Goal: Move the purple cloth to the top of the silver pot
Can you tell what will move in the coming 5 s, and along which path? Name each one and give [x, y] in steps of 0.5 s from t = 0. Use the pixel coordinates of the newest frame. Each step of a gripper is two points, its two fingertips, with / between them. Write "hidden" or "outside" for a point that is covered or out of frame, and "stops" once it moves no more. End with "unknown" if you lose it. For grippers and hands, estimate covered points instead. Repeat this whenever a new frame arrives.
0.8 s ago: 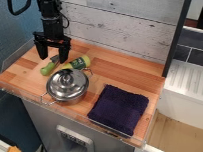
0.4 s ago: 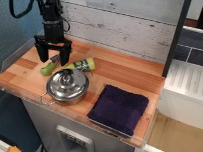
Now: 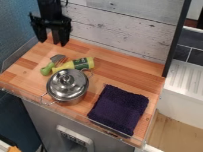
purple cloth: [118, 109] [118, 109] [118, 109] [121, 107] [126, 98] [124, 84] [116, 73] [109, 63] [97, 58] [85, 54] [77, 52]
yellow bottle with green label: [76, 65] [76, 65] [76, 65] [76, 65] [76, 65] [75, 65] [73, 65] [71, 64] [64, 63] [55, 61] [50, 61]
spatula with green handle: [52, 65] [52, 65] [52, 65] [52, 65] [52, 65] [52, 65] [52, 65] [52, 65] [48, 65] [43, 66] [40, 66]
black robot gripper: [42, 42]/[63, 46] [66, 56]/[89, 63] [91, 91]/[115, 104] [104, 105]/[127, 119] [111, 99]/[132, 110] [110, 86]/[130, 95] [103, 76]/[122, 83] [95, 66]/[114, 72] [84, 61]/[102, 66] [71, 57]/[89, 61] [63, 55]/[82, 59]

